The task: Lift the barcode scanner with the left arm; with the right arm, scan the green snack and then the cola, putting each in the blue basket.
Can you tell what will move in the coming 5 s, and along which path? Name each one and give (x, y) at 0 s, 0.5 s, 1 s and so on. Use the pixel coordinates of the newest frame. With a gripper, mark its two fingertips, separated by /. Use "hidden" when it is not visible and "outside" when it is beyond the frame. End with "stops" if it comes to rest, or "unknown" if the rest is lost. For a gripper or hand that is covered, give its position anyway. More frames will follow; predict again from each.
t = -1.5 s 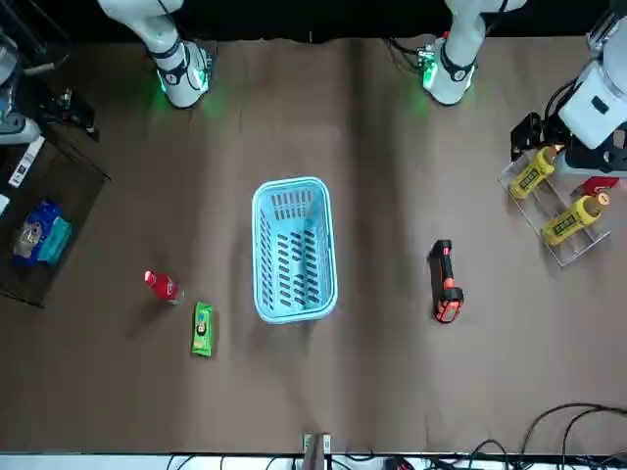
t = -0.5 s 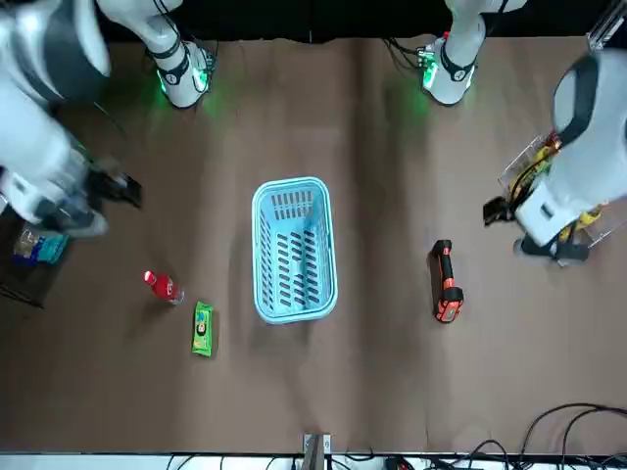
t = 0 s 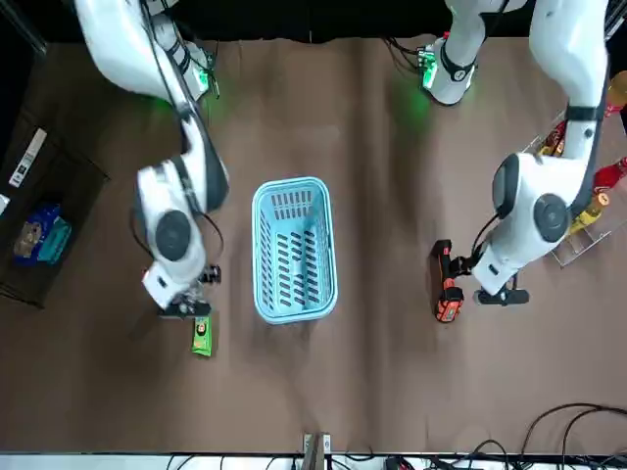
green snack packet: (203, 329) (203, 329) (203, 329) (203, 329) (204, 330) (209, 322) (215, 313) (222, 297) (242, 287) (250, 293) (265, 289)
black and orange barcode scanner: (447, 282) (446, 282) (446, 282) (446, 282) (448, 281) (453, 287) (459, 294) (449, 283) (426, 258) (419, 242) (417, 236)
left gripper: (218, 282)/(218, 268) (216, 299)/(209, 289) (215, 316)/(201, 310) (214, 330)/(195, 326) (211, 328)/(199, 326) (214, 320)/(206, 316) (219, 310)/(213, 305) (224, 288)/(224, 282) (241, 280)/(241, 275) (246, 286)/(246, 281) (259, 282)/(259, 277)
right gripper: (446, 277)/(444, 261) (442, 278)/(448, 266) (439, 279)/(451, 271) (437, 279)/(454, 275) (440, 278)/(452, 275) (446, 282)/(457, 279) (451, 286)/(463, 284) (443, 273)/(454, 273) (419, 247)/(431, 248) (413, 232)/(424, 234) (412, 225)/(421, 229)

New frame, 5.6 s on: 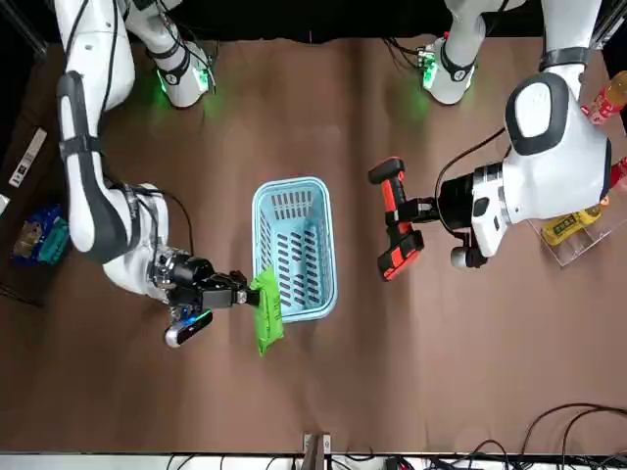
green snack packet: (266, 309) (284, 299) (300, 290) (302, 290) (302, 288) (302, 281) (296, 270) (300, 255) (307, 244) stops
black and orange barcode scanner: (396, 220) (378, 214) (361, 211) (348, 224) (349, 231) (344, 231) (350, 231) (371, 228) (394, 229) (409, 232) (410, 232)
left gripper: (260, 301)/(260, 295) (277, 290)/(277, 284) (293, 281)/(293, 275) (295, 281)/(295, 275) (296, 280)/(296, 274) (296, 273)/(296, 268) (292, 262)/(292, 257) (296, 251)/(296, 246) (290, 259)/(290, 252) (276, 260)/(276, 253) (216, 272)/(216, 264)
right gripper: (395, 211)/(398, 218) (379, 207)/(381, 215) (363, 206)/(364, 214) (352, 223)/(352, 231) (351, 227)/(351, 235) (347, 228)/(347, 235) (353, 228)/(354, 236) (372, 223)/(373, 231) (393, 220)/(395, 227) (405, 221)/(412, 227) (406, 220)/(414, 226)

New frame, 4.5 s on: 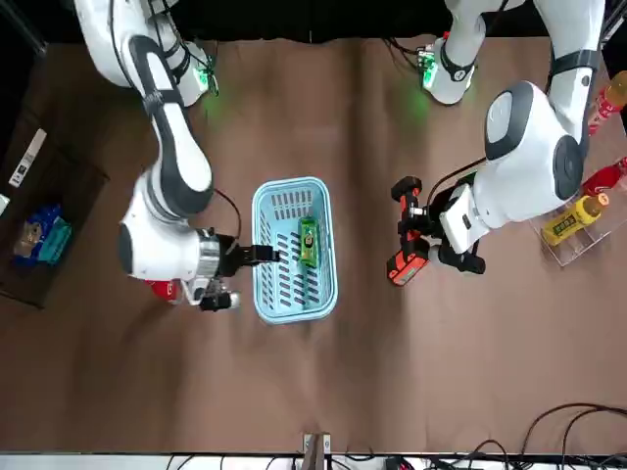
red cola bottle: (165, 288) (165, 288) (165, 288) (165, 288) (165, 288) (165, 288) (165, 288) (166, 288) (167, 286) (167, 278) (218, 245)
black and orange barcode scanner: (409, 232) (410, 232) (412, 231) (412, 230) (411, 230) (411, 230) (411, 230) (411, 230) (411, 230) (409, 230) (379, 207)
left gripper: (280, 259)/(280, 253) (221, 271)/(221, 264) (161, 282)/(161, 275) (160, 286)/(160, 277) (166, 285)/(167, 277) (165, 283)/(166, 276) (162, 283)/(163, 276) (158, 282)/(160, 275) (158, 280)/(160, 274) (155, 268)/(157, 262) (198, 236)/(202, 229)
right gripper: (405, 221)/(411, 227) (406, 220)/(414, 226) (407, 219)/(417, 224) (407, 219)/(417, 223) (407, 219)/(417, 223) (407, 219)/(417, 223) (407, 219)/(417, 223) (407, 219)/(417, 223) (407, 219)/(417, 223) (404, 218)/(415, 222) (376, 194)/(383, 200)

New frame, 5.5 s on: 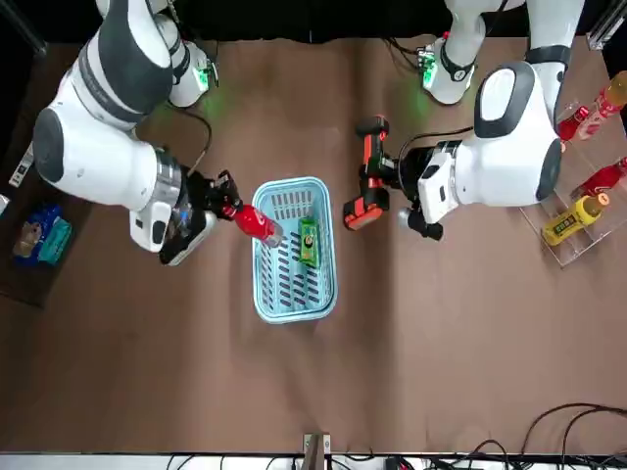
red cola bottle: (255, 223) (272, 211) (275, 211) (275, 210) (275, 209) (273, 213) (267, 230) (276, 227) (281, 231) (288, 230) (292, 229)
black and orange barcode scanner: (368, 175) (353, 159) (339, 149) (331, 154) (324, 175) (323, 189) (325, 194) (364, 222) (414, 249) (428, 267) (429, 274)
left gripper: (230, 214)/(234, 207) (245, 203)/(249, 195) (246, 202)/(250, 194) (247, 202)/(251, 194) (247, 201)/(251, 194) (246, 205)/(250, 197) (244, 225)/(247, 217) (260, 221)/(264, 215) (273, 224)/(278, 218) (283, 222)/(290, 218) (285, 218)/(298, 215)
right gripper: (370, 165)/(371, 173) (355, 154)/(353, 162) (341, 146)/(339, 154) (334, 150)/(332, 158) (326, 170)/(325, 178) (325, 182)/(324, 190) (325, 186)/(326, 193) (361, 212)/(365, 218) (409, 244)/(419, 247) (422, 263)/(434, 264) (421, 270)/(437, 270)

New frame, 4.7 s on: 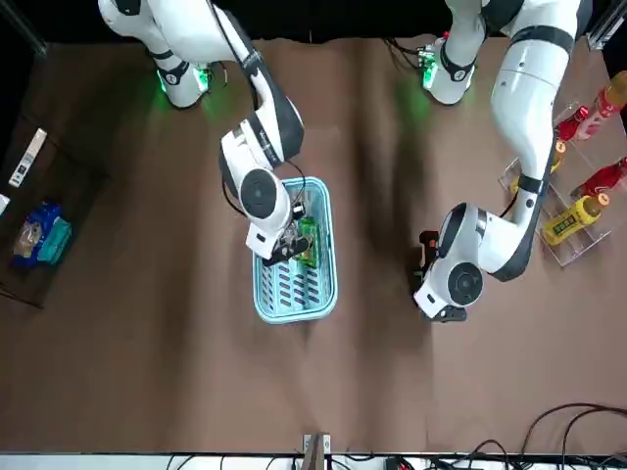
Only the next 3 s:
left gripper: (287, 219)/(295, 216) (284, 217)/(300, 214) (283, 217)/(300, 214) (258, 226)/(266, 213) (222, 235)/(221, 213) (138, 236)/(134, 217) (108, 198)/(107, 177)
right gripper: (422, 269)/(434, 269) (420, 272)/(439, 272) (426, 280)/(444, 278) (452, 268)/(458, 258) (478, 252)/(474, 233) (509, 181)/(509, 159) (500, 176)/(500, 152)

